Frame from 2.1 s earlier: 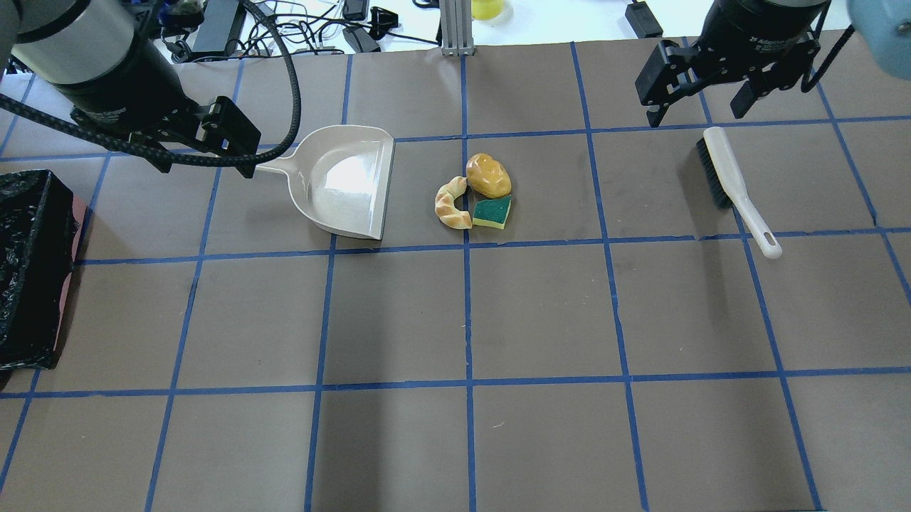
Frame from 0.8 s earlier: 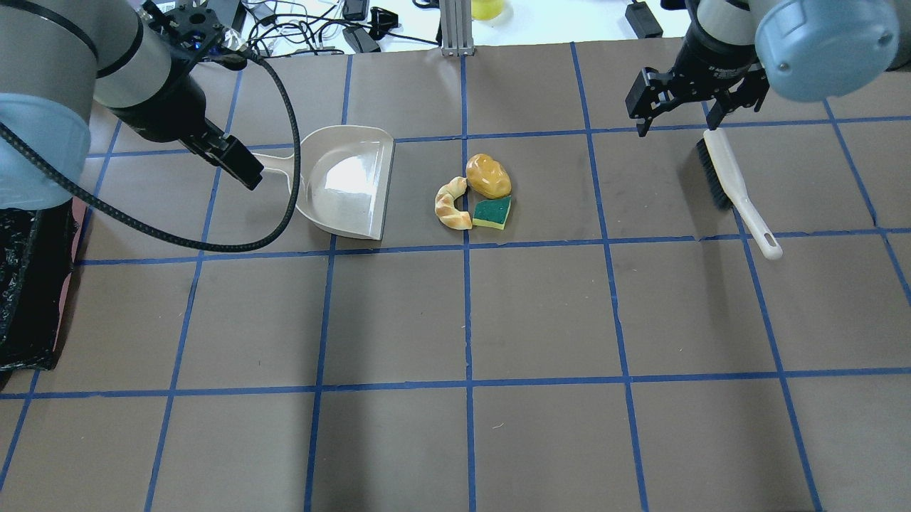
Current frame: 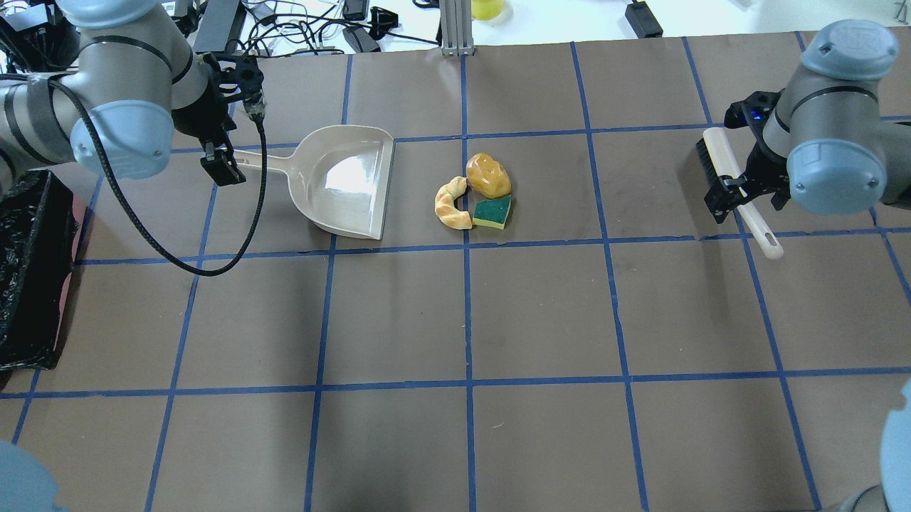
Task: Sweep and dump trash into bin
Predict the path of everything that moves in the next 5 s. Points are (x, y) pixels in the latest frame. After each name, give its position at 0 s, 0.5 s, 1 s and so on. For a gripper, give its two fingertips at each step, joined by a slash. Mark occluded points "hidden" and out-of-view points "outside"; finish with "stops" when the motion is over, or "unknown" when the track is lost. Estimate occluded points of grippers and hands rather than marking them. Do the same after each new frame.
white hand brush with black bristles: (736, 188) (736, 188) (736, 188) (736, 188) (736, 186) (736, 183) (726, 176) (658, 194) (584, 215) (525, 232) (495, 237)
robot's left gripper: (233, 133)/(241, 181) (249, 117)/(245, 162) (248, 140)/(243, 181) (249, 149)/(244, 189) (248, 146)/(243, 184) (251, 159)/(248, 180) (252, 162)/(250, 176) (253, 160)/(251, 175) stops
robot's right gripper: (717, 218)/(771, 207) (731, 234)/(781, 224) (741, 243)/(786, 233) (737, 246)/(780, 237) (738, 247)/(777, 238) (750, 242)/(765, 239) (742, 232)/(758, 229) (677, 237)/(694, 236) (594, 262)/(611, 263) (520, 291)/(535, 293) (483, 301)/(498, 304)

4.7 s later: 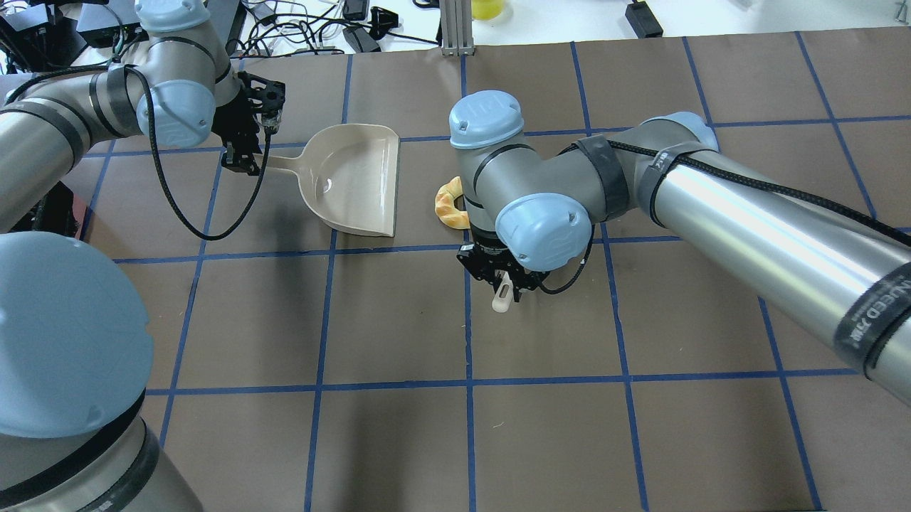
white hand brush with black bristles: (510, 236) (484, 237) (468, 236) (455, 233) (439, 228) (408, 217) (372, 217) (372, 209) (393, 194) (434, 173) (482, 150)
croissant: (451, 203) hidden hidden hidden hidden hidden hidden hidden (335, 186) stops
yellow-orange potato: hidden (484, 172) (471, 164) (461, 159) (454, 154) (445, 143) (444, 140) hidden hidden hidden hidden
robot's right gripper: (502, 295)/(517, 299) (475, 299)/(489, 303) (454, 295)/(468, 297) (439, 290)/(454, 292) (422, 289)/(437, 291) (391, 271)/(405, 273) (359, 275)/(374, 276) (355, 276)/(370, 276) (397, 260)/(413, 259) (476, 227)/(492, 224) (537, 200)/(552, 195)

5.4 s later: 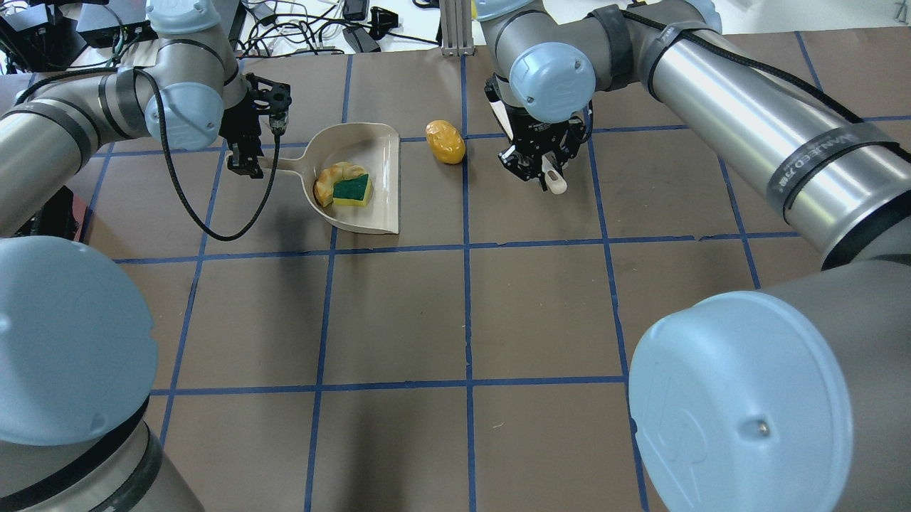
beige dustpan: (335, 176) (336, 176) (338, 176) (339, 176) (339, 176) (339, 176) (339, 176) (339, 176) (339, 176) (337, 166) (299, 155)
white hand brush with black bristles: (521, 131) (488, 146) (456, 161) (418, 177) (387, 187) (373, 190) (389, 182) (408, 174) (450, 161) (552, 144) (649, 145)
croissant: (336, 182) (337, 182) (338, 182) (339, 182) (335, 183) (332, 185) (333, 185) (335, 185) (335, 185) (333, 177) (296, 171)
yellow-orange potato: (444, 141) (429, 147) (414, 153) (389, 170) hidden hidden hidden (343, 166) (342, 164) (340, 157) (301, 146)
green and yellow sponge: (352, 191) (353, 190) (355, 189) (355, 190) hidden hidden hidden (356, 195) (357, 193) (357, 184) (321, 173)
robot's left gripper: (261, 165)/(259, 179) (263, 165)/(262, 179) (264, 165)/(263, 179) (265, 167)/(264, 182) (266, 168)/(265, 182) (266, 168)/(265, 182) (266, 167)/(264, 181) (266, 167)/(265, 182) (266, 167)/(265, 182) (265, 163)/(264, 177) (231, 156)/(231, 170)
robot's right gripper: (545, 189)/(559, 182) (525, 191)/(538, 184) (488, 211)/(501, 204) (444, 234)/(458, 227) (400, 251)/(414, 245) (378, 255)/(393, 250) (387, 256)/(401, 251) (427, 233)/(442, 229) (467, 223)/(482, 218) (561, 202)/(577, 198) (653, 201)/(670, 199)

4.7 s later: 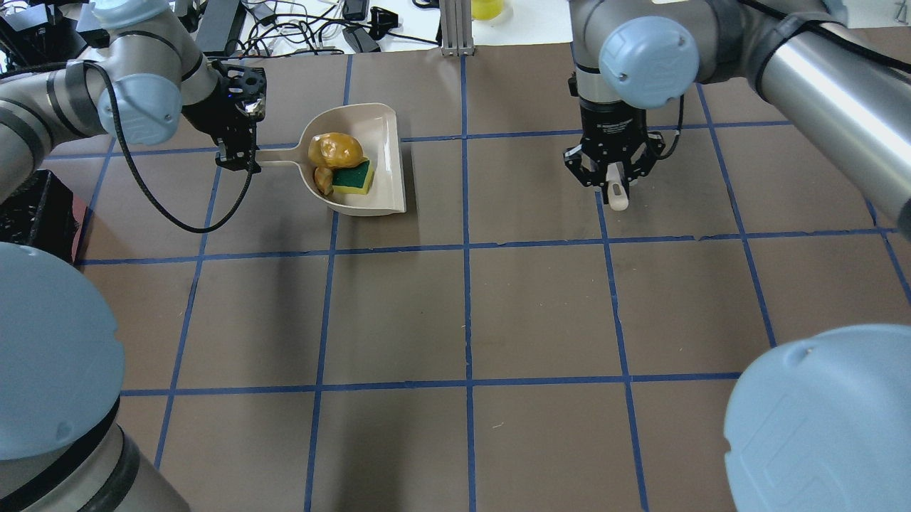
beige dustpan: (333, 159) (275, 152) (164, 174) (60, 208) (6, 235) hidden hidden hidden hidden hidden hidden
white hand brush with black bristles: (604, 141) (681, 147) (709, 158) (725, 167) (732, 173) (732, 176) (733, 178) (732, 186) (732, 195) stops
croissant: (329, 172) (274, 170) (169, 189) (62, 214) (0, 230) hidden hidden hidden hidden hidden (6, 287)
yellow-orange potato: (336, 151) (277, 143) (160, 164) hidden hidden hidden hidden hidden hidden hidden (1, 319)
green and yellow sponge: (353, 176) (298, 171) (185, 195) (69, 227) (0, 250) hidden hidden hidden hidden hidden hidden
robot's left gripper: (257, 160)/(257, 174) (200, 155)/(199, 170) (88, 171)/(82, 188) outside outside outside outside outside outside outside outside
robot's right gripper: (607, 201)/(624, 198) (686, 202)/(703, 200) (730, 218)/(747, 216) (742, 223)/(757, 221) (744, 228)/(760, 226) (744, 231)/(760, 229) (746, 232)/(762, 231) (739, 234)/(776, 230) (740, 224)/(790, 218) (766, 193)/(830, 184) (758, 165)/(834, 154)

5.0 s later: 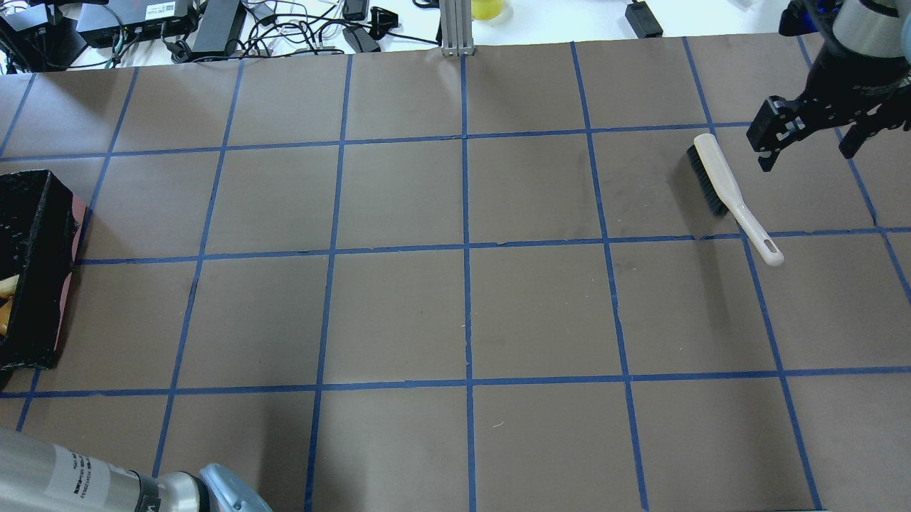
beige dustpan: hidden hidden (20, 185) (79, 165) (202, 145) (287, 148) (309, 160) (315, 167) (323, 172) stops
robot's left gripper: outside outside outside outside (141, 110)/(132, 125) (217, 130)/(212, 143) (239, 147)/(235, 160) (246, 153)/(242, 166) (252, 151)/(247, 167) (222, 133)/(219, 155) (196, 120)/(203, 146)
robot's right gripper: (761, 166)/(836, 155) (652, 138)/(730, 134) (615, 123)/(692, 117) (612, 120)/(688, 115) (613, 117)/(690, 111) (600, 114)/(676, 113) stops

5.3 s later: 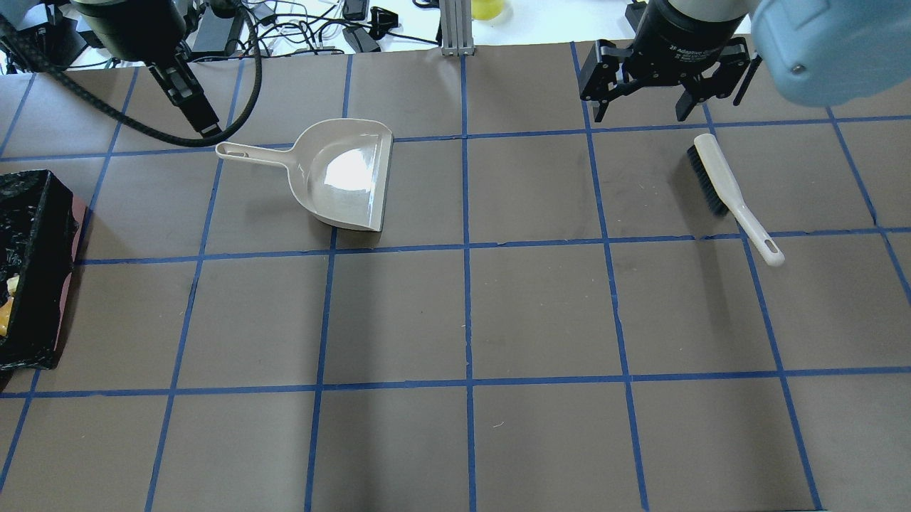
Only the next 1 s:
robot's left gripper: (201, 117)/(219, 142) (220, 138)/(262, 158) (201, 146)/(270, 156)

